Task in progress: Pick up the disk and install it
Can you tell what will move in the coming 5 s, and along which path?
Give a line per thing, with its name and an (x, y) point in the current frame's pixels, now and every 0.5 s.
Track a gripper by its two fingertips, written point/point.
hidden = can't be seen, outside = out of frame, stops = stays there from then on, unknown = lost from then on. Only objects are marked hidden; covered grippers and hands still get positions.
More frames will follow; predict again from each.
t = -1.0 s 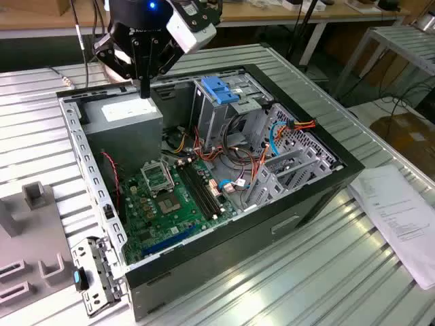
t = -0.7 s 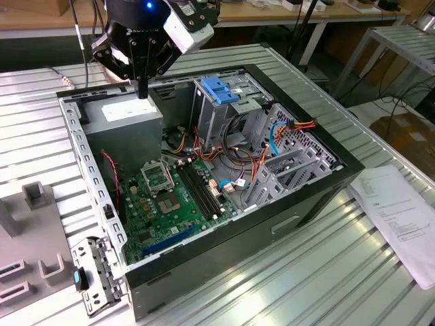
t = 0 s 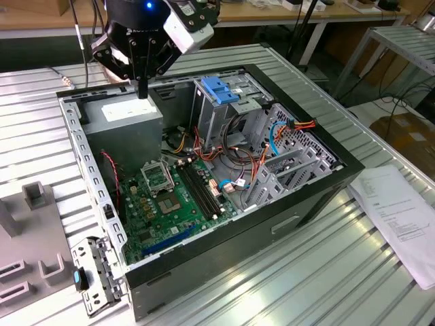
gripper: (145, 98)/(144, 98) (145, 98)/(144, 98) (145, 98)/(144, 98) (139, 100)/(138, 100) (132, 101)/(131, 101) (126, 102)/(126, 102) (124, 103)/(124, 103) (123, 103)/(122, 103) stops

